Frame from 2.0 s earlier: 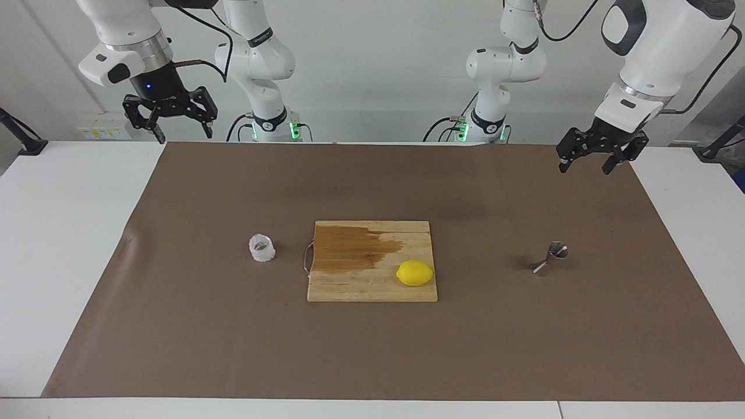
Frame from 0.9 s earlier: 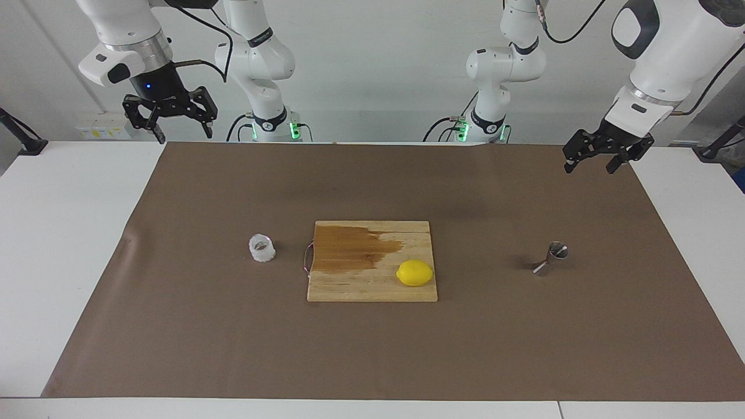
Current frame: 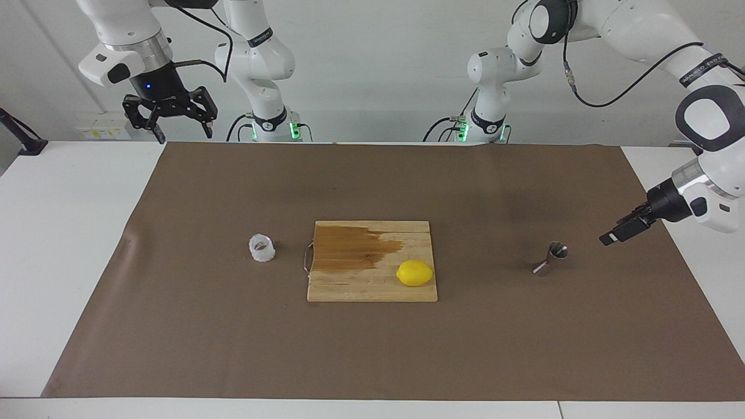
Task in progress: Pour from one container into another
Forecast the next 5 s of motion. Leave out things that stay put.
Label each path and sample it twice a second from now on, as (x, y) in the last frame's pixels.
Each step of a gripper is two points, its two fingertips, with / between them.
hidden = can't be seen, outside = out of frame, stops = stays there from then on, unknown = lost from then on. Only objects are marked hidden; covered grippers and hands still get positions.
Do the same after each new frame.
robot's left gripper: (605, 240)/(622, 225) (610, 261)/(612, 239) (606, 277)/(596, 250) (591, 277)/(579, 250) (575, 278)/(559, 251) (561, 279)/(544, 252) (555, 280)/(537, 253) (555, 280)/(536, 253) (552, 279)/(536, 258) (545, 272)/(543, 269) (548, 274)/(546, 271)

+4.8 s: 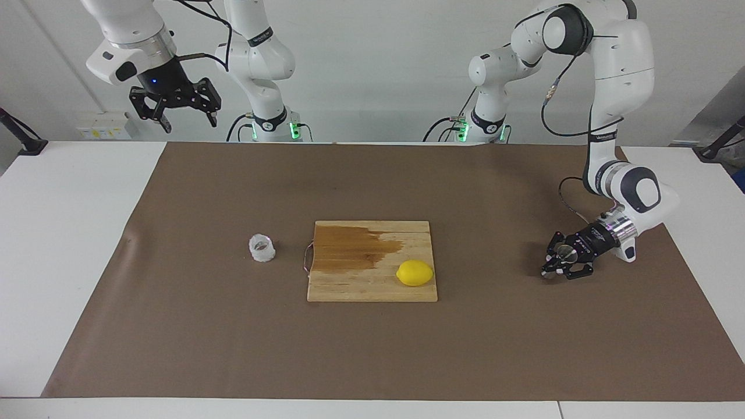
metal jigger: (558, 262) (555, 261) (525, 254) (476, 246) (427, 237) (381, 230) (371, 236) stops
robot's left gripper: (547, 273)/(545, 270) (545, 275)/(543, 272) (509, 267)/(507, 264) (454, 258)/(452, 255) (396, 247)/(394, 244) (367, 241)/(365, 238) (358, 246)/(357, 244) (360, 255)/(356, 247) (375, 263)/(360, 239) (389, 264)/(371, 242) (396, 253)/(381, 234)
robot's right gripper: (170, 129)/(213, 124) (170, 129)/(213, 123) (170, 129)/(213, 123) (169, 127)/(212, 122) (169, 127)/(212, 122) (169, 127)/(212, 122) (169, 127)/(212, 122) (169, 127)/(212, 122) (175, 125)/(217, 119) (180, 136)/(220, 118) (192, 169)/(222, 143)

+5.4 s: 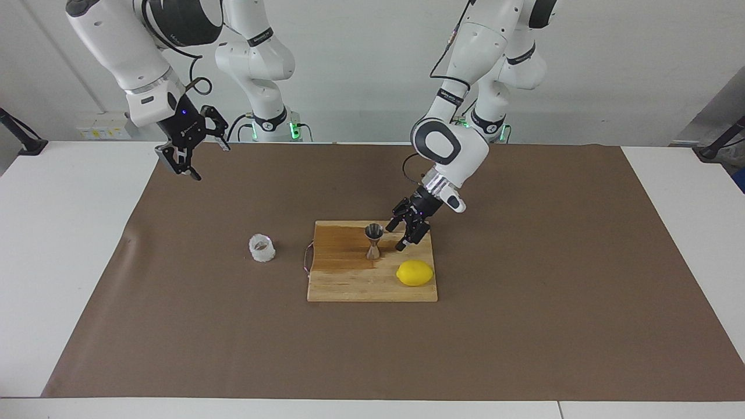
small white cup: (262, 248) (262, 248) (262, 248) (262, 248) (262, 248) (262, 248) (264, 248) (281, 243) (321, 229) (345, 226) (349, 225)
robot's left gripper: (398, 250)/(388, 233) (397, 245)/(393, 229) (402, 238)/(406, 224) (416, 233)/(428, 222) (436, 229)/(457, 222) (469, 229)/(497, 224) (505, 215)/(539, 214) (558, 184)/(594, 183) (562, 170)/(601, 170) stops
robot's right gripper: (199, 178)/(226, 151) (212, 210)/(229, 180) (236, 251)/(245, 221) (255, 261)/(261, 232) (261, 265)/(268, 237) (266, 266)/(272, 238) (274, 261)/(277, 248) (291, 257)/(294, 243) (331, 245)/(333, 237) (349, 243)/(351, 236) (362, 239)/(363, 233)

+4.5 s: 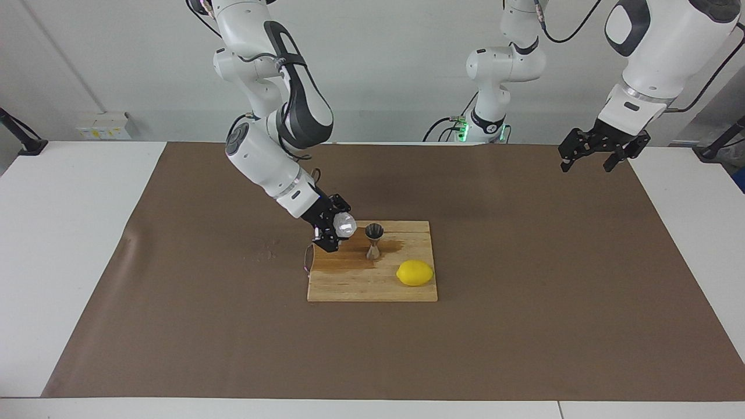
small white cup: (345, 226) (349, 225) (354, 223) (358, 222) (358, 222) (359, 221) (340, 223) (314, 226) (278, 225) (263, 235) (260, 238)
robot's right gripper: (349, 243)/(351, 236) (362, 239)/(363, 233) (360, 240)/(360, 235) (358, 243)/(359, 237) (358, 243)/(358, 237) (364, 241)/(364, 235) (363, 241)/(364, 235) (325, 242)/(326, 236) (290, 238)/(292, 232) (277, 247)/(278, 241) (272, 251)/(275, 238)

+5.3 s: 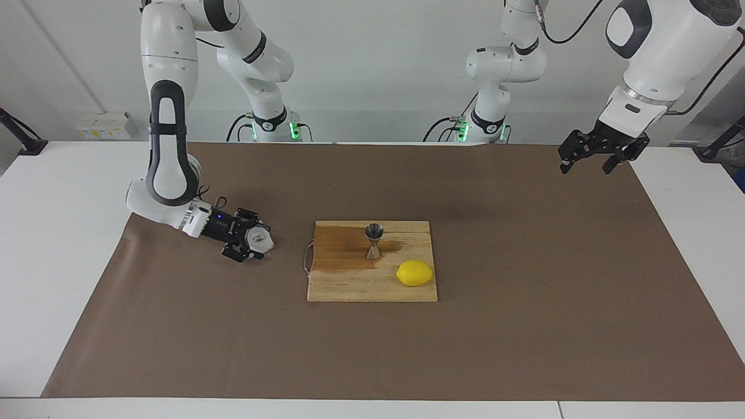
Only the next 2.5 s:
robot's right gripper: (264, 256)/(270, 232) (238, 254)/(246, 229) (207, 239)/(221, 211) (213, 234)/(236, 209) (215, 231)/(248, 219) (212, 204)/(249, 206)

